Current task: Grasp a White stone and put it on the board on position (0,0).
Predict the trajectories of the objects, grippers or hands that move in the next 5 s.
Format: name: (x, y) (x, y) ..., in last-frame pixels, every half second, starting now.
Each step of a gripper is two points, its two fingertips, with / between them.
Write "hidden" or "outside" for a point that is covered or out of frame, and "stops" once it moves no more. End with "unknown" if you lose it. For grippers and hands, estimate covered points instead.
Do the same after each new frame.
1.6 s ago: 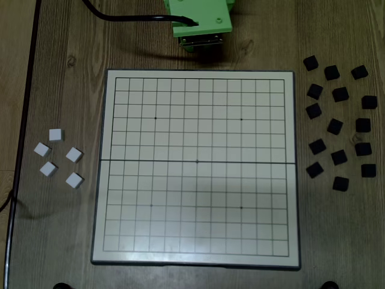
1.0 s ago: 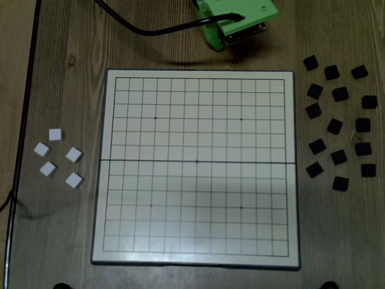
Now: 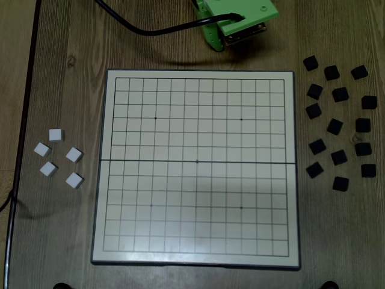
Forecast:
gripper: (214, 28)/(217, 27) (212, 28)/(213, 28) (198, 29)/(198, 29) (174, 34)/(175, 34) (118, 48)/(119, 48) (79, 54)/(80, 54) (54, 77)/(55, 77) (43, 112)/(44, 112) (43, 130)/(47, 130) (40, 130)/(49, 130) (46, 132)/(57, 133)

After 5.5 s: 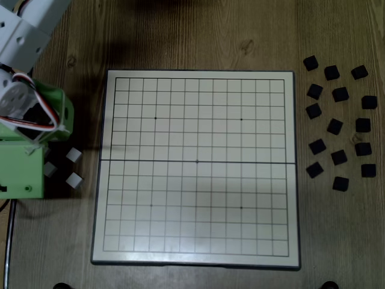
white cube stone: hidden hidden hidden hidden (76, 73) (131, 52) hidden hidden hidden hidden hidden
gripper: (47, 137)/(59, 137) (54, 135)/(65, 136) (51, 134)/(53, 134) (53, 129)/(55, 129) (65, 78)/(67, 79) (128, 36)/(130, 37) (182, 74)/(185, 75) (188, 112)/(190, 112) (190, 136)/(192, 136) (191, 150)/(193, 150) (191, 156)/(193, 156)

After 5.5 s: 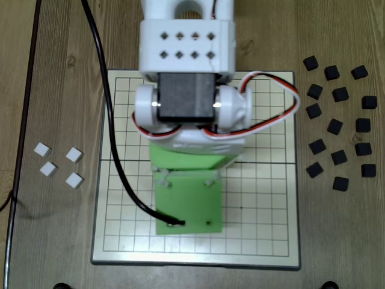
gripper: (187, 157)/(189, 157) (186, 161)/(188, 161) (186, 160)/(188, 160) (186, 161)/(188, 161) (189, 161)/(198, 161) (189, 162)/(199, 161) (185, 164)/(195, 163) (192, 163)/(202, 163) (191, 143)/(202, 143) (193, 49)/(196, 50) (196, 45)/(197, 45)

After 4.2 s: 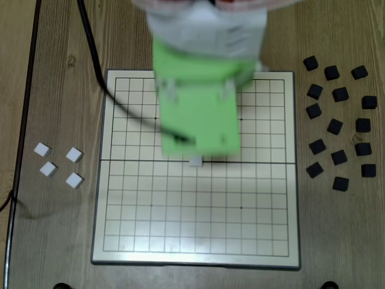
gripper: (192, 104)/(199, 104) (195, 40)/(196, 40) (194, 45)/(195, 45) (195, 34)/(195, 34) (195, 27)/(196, 27) stops

